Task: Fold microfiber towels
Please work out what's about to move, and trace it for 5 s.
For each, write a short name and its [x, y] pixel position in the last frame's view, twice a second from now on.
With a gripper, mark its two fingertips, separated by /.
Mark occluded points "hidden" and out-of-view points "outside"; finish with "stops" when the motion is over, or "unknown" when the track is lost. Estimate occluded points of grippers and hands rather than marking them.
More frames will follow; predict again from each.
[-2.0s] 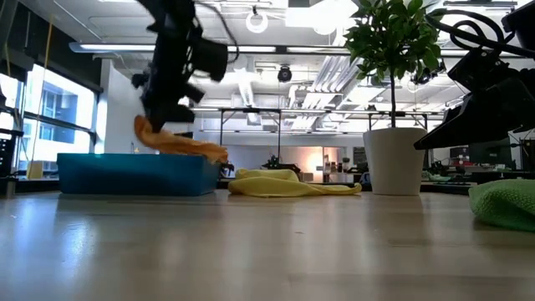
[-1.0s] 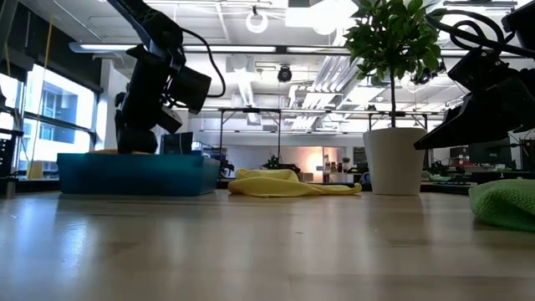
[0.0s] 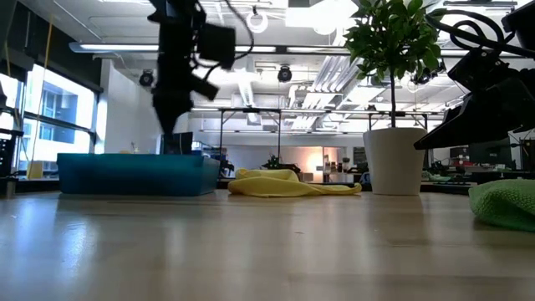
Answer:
yellow microfiber towel: [281, 185] [281, 185] [281, 185] [281, 185] [291, 187] [301, 192] [295, 196] stops
robot's left gripper: [168, 133]/[168, 137] [268, 122]/[271, 123] [275, 169]/[280, 171] [267, 192]/[272, 194] [267, 205]/[270, 207] [250, 219]/[247, 220] [246, 156]/[238, 151] [248, 165]/[241, 160] [231, 208]/[225, 208] [225, 210]/[217, 211] [226, 210]/[219, 211]
robot's right gripper: [420, 143]/[414, 145] [420, 143]/[414, 145] [421, 145]/[415, 147] [421, 145]/[415, 147] [421, 145]/[415, 147] [421, 145]/[415, 147] [428, 147]/[418, 150] [424, 132]/[416, 144] [395, 76]/[398, 98] [393, 67]/[393, 80] outside/[354, 13]

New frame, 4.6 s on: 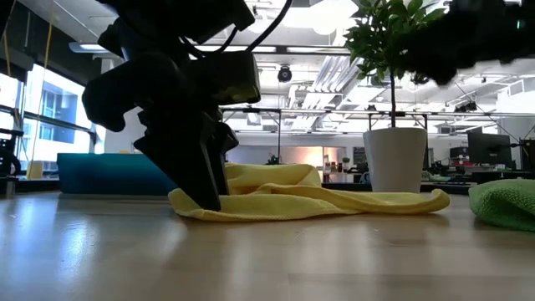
yellow microfiber towel: [293, 196] [293, 196] [293, 196] [293, 196] [293, 196] [297, 194] [306, 185] [298, 183] [292, 186] [291, 186] [295, 188]
robot's left gripper: [225, 210]/[217, 211] [226, 210]/[218, 211] [220, 213]/[213, 214] [217, 214]/[209, 215] [217, 214]/[209, 215] [216, 214]/[209, 215] [216, 214]/[209, 215] [213, 215]/[205, 216] [209, 217]/[199, 217] [240, 173]/[228, 171] [277, 151]/[273, 159]
robot's right gripper: [391, 43]/[388, 60] [341, 12]/[340, 30] [327, 100]/[325, 114] [311, 174]/[308, 168] [308, 192]/[307, 186] [308, 189]/[308, 189] [323, 130]/[323, 130] [340, 146]/[340, 146] [338, 151]/[346, 149] [386, 183]/[390, 181] [401, 209]/[405, 208]

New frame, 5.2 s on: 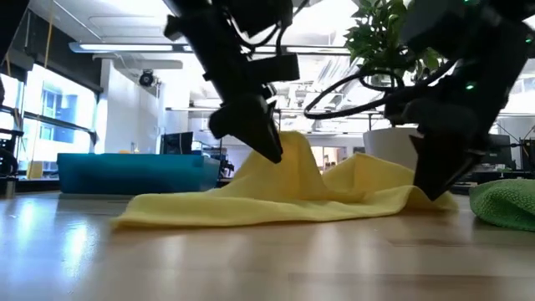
yellow microfiber towel: [298, 190] [308, 195] [308, 195] [308, 195] [308, 195] [307, 194] [299, 193] [278, 202] [286, 201] [288, 199] [289, 196]
robot's left gripper: [279, 151]/[277, 157] [243, 153]/[247, 160] [240, 174]/[233, 176] [190, 203]/[180, 207] [191, 207]/[182, 211] [191, 208]/[182, 213] [191, 208]/[182, 213] [193, 205]/[184, 210] [200, 199]/[192, 204] [201, 188]/[197, 195] [176, 169]/[162, 172]
robot's right gripper: [416, 208]/[420, 209] [443, 212]/[445, 214] [391, 133]/[390, 135] [307, 150]/[313, 150] [284, 190]/[294, 188] [296, 187]/[297, 187] [368, 146]/[368, 145] [365, 155]/[372, 153] [368, 198]/[373, 193] [359, 187]/[365, 181] [387, 159]/[388, 158]

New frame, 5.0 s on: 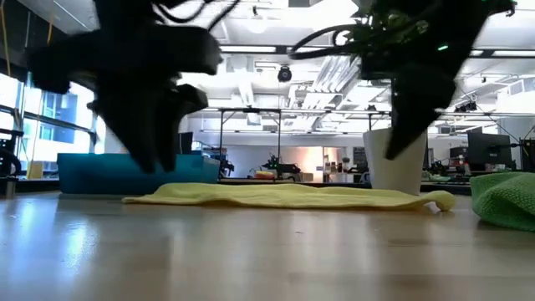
yellow microfiber towel: [289, 196] [289, 196] [289, 196] [289, 196] [290, 196] [291, 196] [291, 178] [290, 146] [293, 113] [279, 105] [309, 135]
robot's left gripper: [176, 169]/[162, 172] [169, 180]/[155, 185] [150, 203]/[137, 207] [151, 204]/[141, 207] [147, 206]/[147, 206] [146, 205]/[146, 205] [149, 164]/[149, 164] [165, 85]/[164, 85] [197, 37]/[197, 37] [192, 30]/[192, 30] [156, 70]/[156, 70]
robot's right gripper: [387, 159]/[388, 158] [441, 164]/[437, 159] [421, 156]/[418, 153] [423, 177]/[418, 173] [434, 206]/[426, 198] [432, 213]/[429, 208] [426, 181]/[425, 181] [413, 101]/[413, 101] [361, 43]/[361, 43] [353, 38]/[353, 38] [452, 107]/[452, 107]

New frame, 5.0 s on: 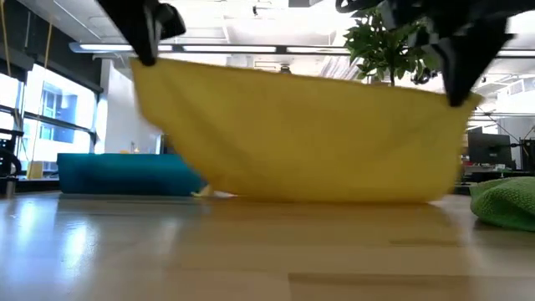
yellow microfiber towel: [309, 135] [293, 156] [284, 177] [283, 186] [285, 189] [289, 194] [290, 196] [289, 196] [286, 197] [283, 199] [291, 199]
robot's left gripper: [156, 70]/[156, 70] [129, 100]/[129, 100] [186, 129]/[186, 129] [191, 146]/[191, 146] [190, 146]/[190, 146] [189, 149]/[189, 152] [184, 163]/[181, 165] [168, 194]/[165, 196] [168, 200]/[163, 200] [178, 189]/[172, 189] [203, 148]/[197, 147]
robot's right gripper: [452, 107]/[452, 107] [470, 124]/[470, 124] [413, 163]/[413, 163] [394, 180]/[394, 180] [380, 176]/[380, 176] [393, 168]/[391, 161] [417, 179]/[413, 171] [402, 173]/[409, 173] [407, 184]/[422, 186] [405, 205]/[420, 205] [409, 206]/[412, 206]

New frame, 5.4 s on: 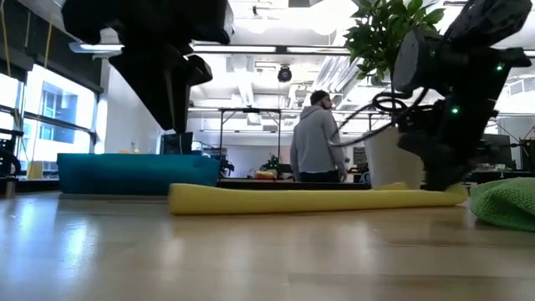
yellow microfiber towel: [310, 199] [382, 181] [383, 173] [355, 178] [329, 183] [319, 187] [322, 193] stops
robot's left gripper: [185, 131]/[176, 129] [178, 114]/[168, 112] [144, 53]/[131, 46] [120, 10]/outside outside [106, 9]/outside [128, 30]/[111, 22] [208, 108]/[192, 110] [269, 186]/[257, 195] [267, 204]/[264, 205] [256, 165]/[256, 165]
robot's right gripper: [435, 206]/[435, 206] [459, 141]/[459, 141] [394, 122]/[394, 122] [318, 133]/[318, 133] [278, 155]/[278, 155] [292, 124]/[303, 120] [363, 69]/[361, 64] [414, 115]/[416, 118] [435, 143]/[436, 146] [460, 157]/[457, 159] [471, 160]/[467, 163]

